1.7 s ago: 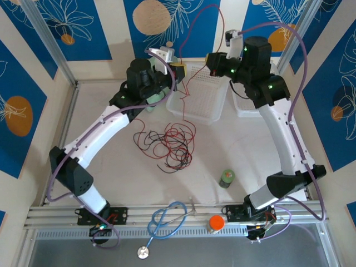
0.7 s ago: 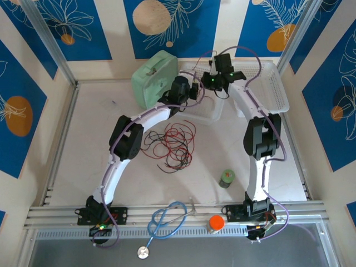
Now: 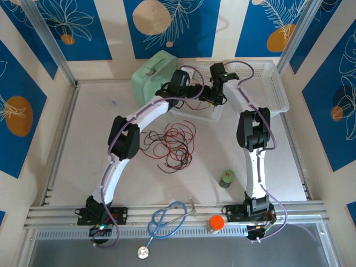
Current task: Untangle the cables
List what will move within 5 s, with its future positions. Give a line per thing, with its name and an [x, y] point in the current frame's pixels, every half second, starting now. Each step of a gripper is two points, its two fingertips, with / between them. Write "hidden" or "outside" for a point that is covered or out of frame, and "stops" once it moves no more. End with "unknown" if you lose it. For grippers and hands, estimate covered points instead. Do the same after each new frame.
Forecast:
black cable: [162, 140] [162, 140] [162, 140] [162, 140] [162, 140] [160, 136] [159, 121] [164, 110] [173, 101] [179, 105] [180, 104]
robot's left gripper: [187, 85]/[200, 88] [183, 67]/[201, 71] [142, 85]/[162, 87] [135, 139]/[147, 136] [145, 139]/[154, 135] [154, 127]/[154, 127] [158, 101]/[159, 101] [156, 92]/[157, 92] [155, 84]/[155, 84] [172, 95]/[172, 95] [175, 97]/[175, 97]
robot's right gripper: [202, 101]/[209, 103] [201, 85]/[213, 89] [200, 107]/[214, 107] [187, 145]/[198, 144] [184, 145]/[195, 145] [184, 145]/[194, 145] [177, 140]/[187, 141] [168, 132]/[178, 129] [178, 125]/[187, 113] [179, 100]/[189, 86] [185, 93]/[188, 89]

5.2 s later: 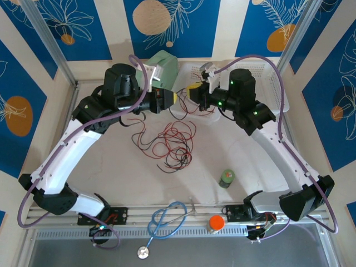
black cable: [180, 104] [180, 134] [180, 152] [180, 152] [180, 153] [182, 144] [209, 108] [253, 89] [251, 93] [251, 96] [251, 97]
robot's left gripper: [174, 96]/[177, 97] [176, 97]/[178, 98] [146, 115]/[155, 116] [123, 116]/[133, 115] [124, 118]/[135, 116] [126, 120]/[137, 119] [133, 130]/[144, 129] [131, 130]/[151, 129] [129, 133]/[147, 131] [127, 139]/[143, 138] [139, 139]/[150, 138]
robot's right gripper: [188, 89]/[188, 88] [197, 89]/[197, 89] [169, 153]/[176, 150] [161, 159]/[170, 158] [159, 153]/[165, 153] [162, 147]/[162, 147] [208, 105]/[208, 105] [251, 71]/[251, 71] [253, 74]/[253, 74] [243, 86]/[249, 89] [242, 87]/[249, 91]

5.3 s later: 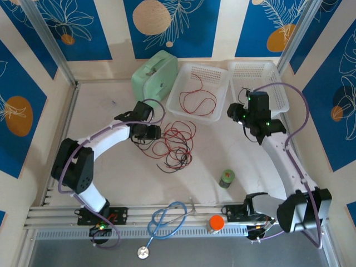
red cable: [175, 137] [173, 134] [171, 131] [169, 128] [168, 127] [169, 124] [171, 121] [174, 117] [184, 112] [185, 108] [184, 108]
robot's left gripper: [148, 135]/[157, 135] [159, 127]/[160, 127] [158, 102]/[158, 102] [153, 98]/[154, 98] [150, 94]/[150, 95] [149, 95]/[149, 95] [150, 105]/[150, 105] [165, 111]/[165, 111] [169, 116]/[179, 120] [150, 140]/[162, 147] [164, 143]/[177, 153]
robot's right gripper: [233, 109]/[240, 112] [233, 127]/[240, 129] [201, 137]/[208, 139] [166, 130]/[176, 129] [165, 131]/[172, 128] [169, 121]/[169, 121] [172, 94]/[172, 94] [178, 90]/[178, 90] [182, 81]/[182, 81] [189, 75]/[189, 75] [187, 75]/[188, 75]

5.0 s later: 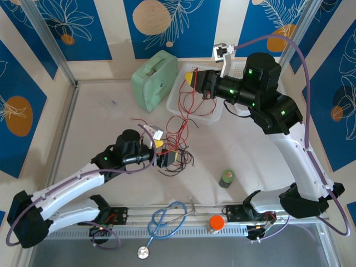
red cable: [184, 108] [184, 108] [191, 108] [209, 111] [229, 107] [227, 82] [210, 77] [201, 91] [194, 100] [193, 104] [194, 104]
robot's left gripper: [163, 143]/[177, 153] [174, 138]/[185, 145] [169, 137]/[169, 137] [150, 140]/[150, 140] [133, 140]/[133, 140] [142, 143]/[142, 143] [145, 145]/[155, 144] [141, 143]/[157, 142] [137, 142]/[153, 142] [135, 144]/[150, 143] [131, 151]/[144, 148]
robot's right gripper: [187, 75]/[188, 75] [187, 76]/[187, 76] [202, 74]/[202, 74] [229, 71]/[229, 71] [252, 62]/[252, 62] [251, 23]/[251, 23] [236, 1]/[236, 1] [204, 42]/[205, 42] [198, 74]/[198, 74] [202, 96]/[203, 97] [205, 79]/[212, 80]

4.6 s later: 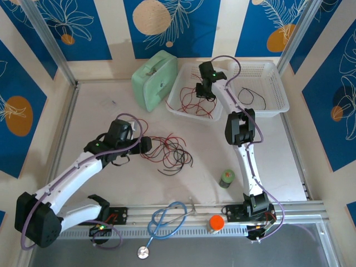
black cable: [151, 146] [151, 146] [151, 146] [150, 145] [147, 140] [152, 126] [156, 113] [160, 99] [172, 106] [176, 108] [186, 104]
robot's left gripper: [134, 145]/[149, 144] [131, 151]/[143, 149] [130, 148]/[137, 145] [134, 144]/[135, 143] [134, 127]/[134, 127] [139, 98]/[139, 98] [147, 82]/[147, 82] [154, 81]/[154, 81] [169, 86]/[169, 86] [171, 86]/[171, 86] [157, 88]/[178, 92]
robot's right gripper: [201, 96]/[204, 96] [208, 73]/[217, 73] [218, 101]/[229, 101] [223, 125]/[233, 127] [218, 136]/[228, 137] [188, 144]/[198, 144] [176, 143]/[187, 144] [179, 138]/[189, 128] [159, 118]/[167, 108] [170, 107]/[170, 107] [179, 102]/[179, 102]

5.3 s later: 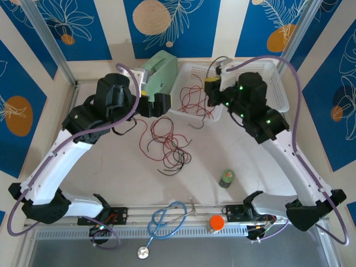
black cable: [207, 92] [253, 74] [257, 81] [256, 88] [255, 95] stops
robot's left gripper: [147, 93]/[169, 98] [145, 109]/[166, 113] [143, 123]/[163, 126] [143, 126]/[162, 128] [142, 130]/[160, 131] [136, 143]/[147, 140] [139, 146]/[146, 145] [140, 136]/[146, 136] [157, 139]/[163, 139] [164, 143]/[170, 143] [167, 142]/[172, 142]
robot's right gripper: [206, 81]/[206, 81] [256, 59]/[256, 59] [267, 62]/[267, 62] [252, 89]/[252, 89] [249, 92]/[257, 95] [243, 87]/[252, 89] [221, 112]/[230, 113] [217, 123]/[225, 124] [220, 123]/[229, 124] [224, 125]/[234, 126] [226, 124]/[235, 125]

